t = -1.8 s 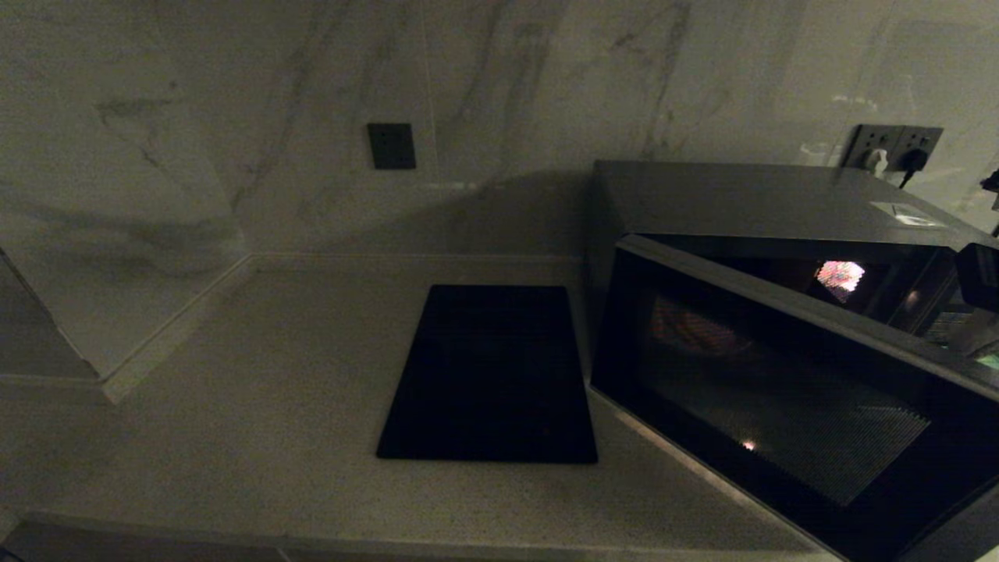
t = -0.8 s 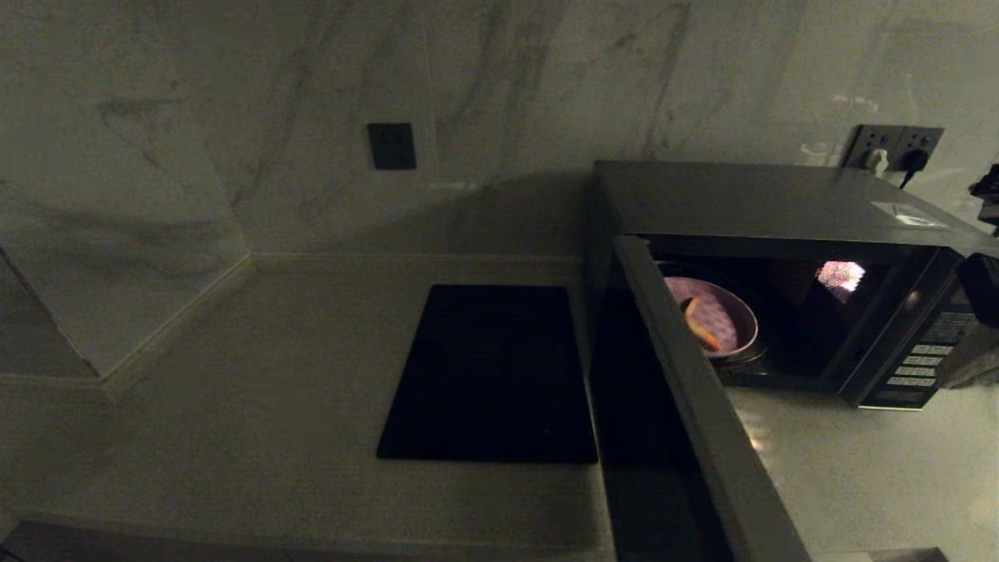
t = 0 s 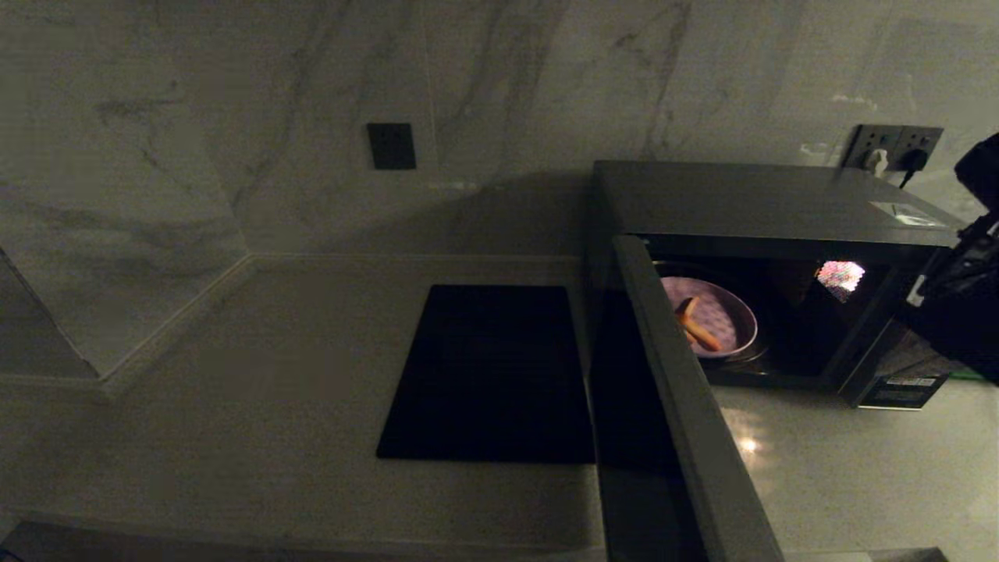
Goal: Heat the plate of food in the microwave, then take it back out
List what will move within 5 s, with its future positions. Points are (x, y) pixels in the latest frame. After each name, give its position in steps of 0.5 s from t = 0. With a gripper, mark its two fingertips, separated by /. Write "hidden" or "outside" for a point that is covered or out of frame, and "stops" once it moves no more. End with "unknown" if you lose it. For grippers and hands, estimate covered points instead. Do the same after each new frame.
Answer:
microwave door: (670, 440) (690, 437) stops
right gripper: (876, 368)/(882, 376) (820, 368)/(828, 376) (782, 333)/(821, 370) (775, 309)/(817, 366) (765, 355)/(825, 409) (744, 358)/(809, 406) (735, 336)/(780, 394) (735, 321)/(776, 379) (730, 316)/(765, 374) (735, 332)/(780, 392) (740, 352)/(790, 419)

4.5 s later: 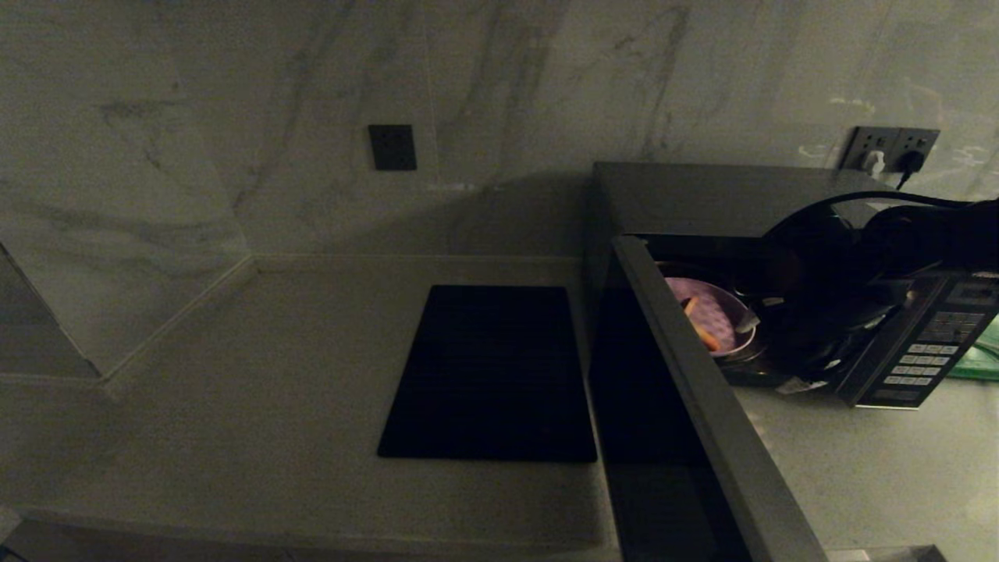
right gripper: (735, 331)/(779, 390) (740, 351)/(789, 417) (735, 357)/(797, 417) (730, 357)/(791, 406) (728, 357)/(778, 397) (726, 357)/(765, 387) (720, 350)/(755, 390) (714, 336)/(745, 394) (709, 338)/(746, 401) (712, 343)/(745, 408) (716, 348)/(746, 415)

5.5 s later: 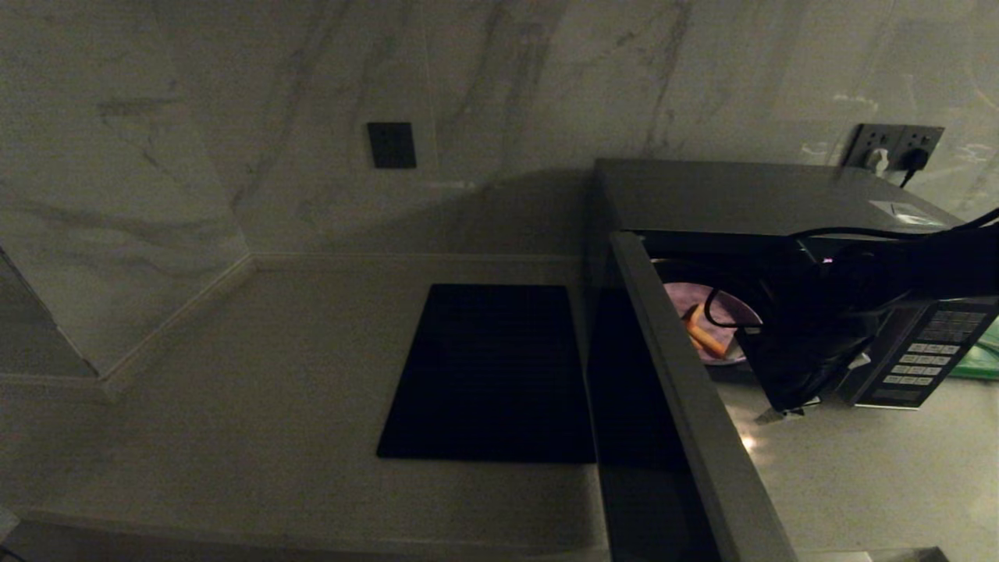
purple plate of fries: (706, 325) (717, 334) (717, 336) (719, 336) (718, 334) (720, 342) (721, 340) (731, 344) (740, 347) (780, 369) (862, 420)
right gripper: (726, 354)/(757, 420) (731, 361)/(762, 428) (728, 358)/(761, 425) (732, 360)/(764, 426) (732, 362)/(763, 428) (738, 376)/(756, 408) (751, 381)/(759, 392) (764, 379)/(770, 388) (782, 382)/(788, 392) (833, 416)/(840, 428) (926, 482)/(933, 496)

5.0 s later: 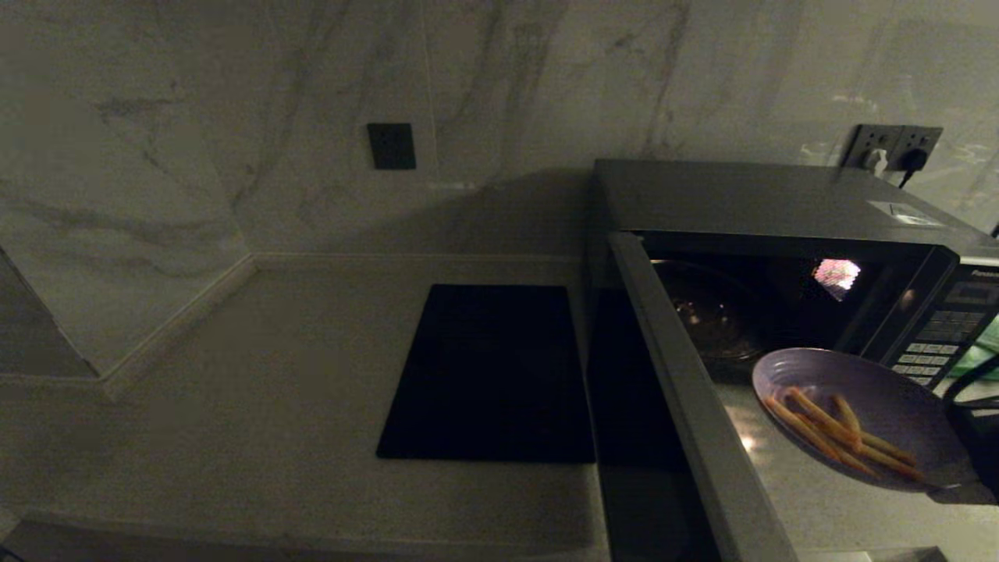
purple plate of fries: (862, 420) (931, 440) (980, 462) (997, 484) stops

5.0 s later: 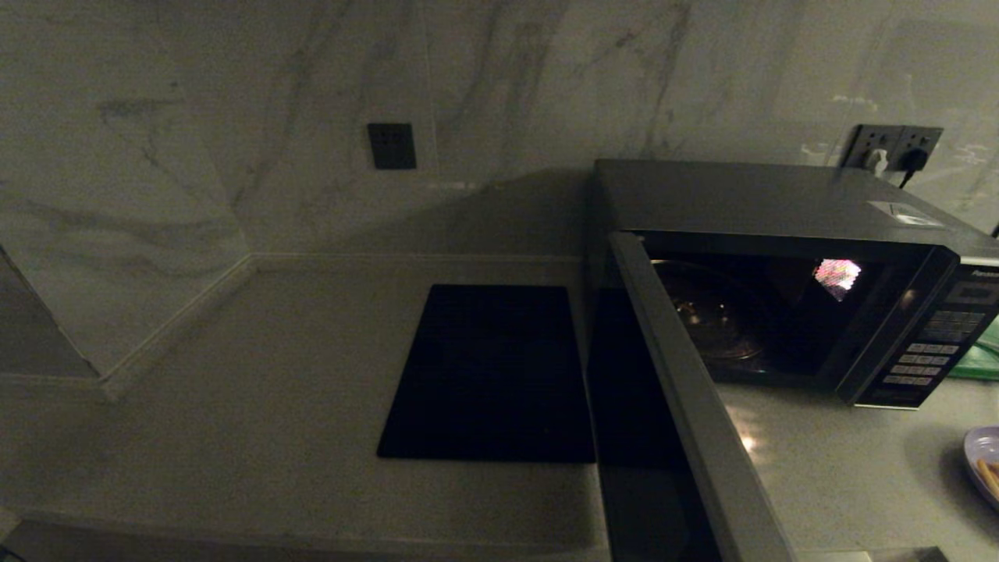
microwave door: (674, 439) (674, 439) (674, 439) (674, 439) (674, 439) (674, 439) (674, 439) (674, 439) (690, 438) (719, 434) (745, 422)
right gripper: outside outside outside outside (941, 287)/(946, 304) (844, 335)/(851, 354) (733, 426)/(743, 451) (699, 492)/(711, 522) (714, 503)/(726, 534) (762, 458)/(772, 482) (811, 409)/(819, 426)

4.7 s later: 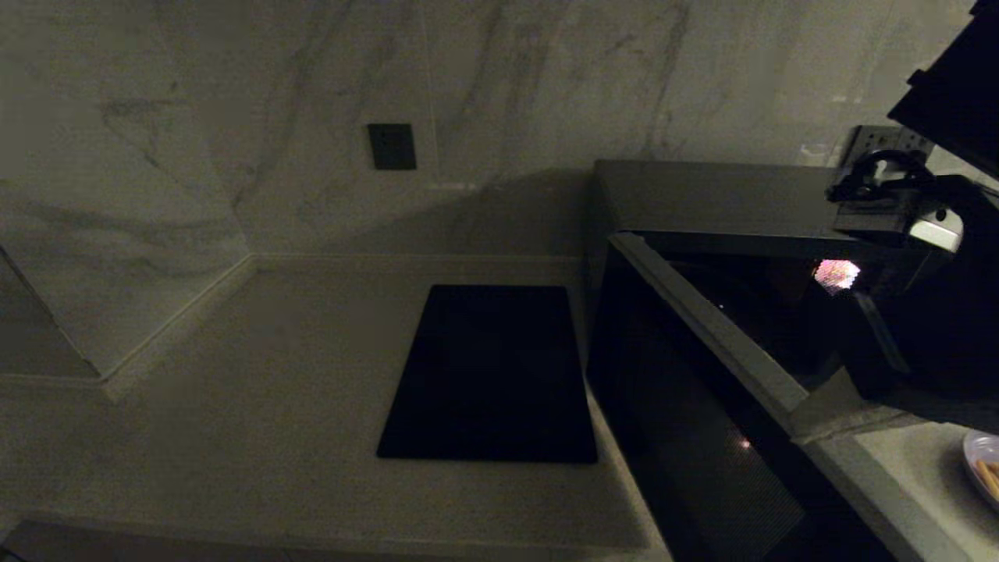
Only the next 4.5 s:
microwave door: (734, 432) (754, 414) (775, 395) (788, 374) (787, 348) (781, 329) (776, 326) (770, 323) stops
right gripper: (788, 423)/(796, 442) (830, 397)/(838, 413) (873, 372)/(880, 384) (898, 344)/(907, 354) (893, 313)/(902, 322) (889, 291)/(900, 299) (880, 281)/(891, 289) (871, 270)/(882, 278) (877, 260)/(888, 268) outside

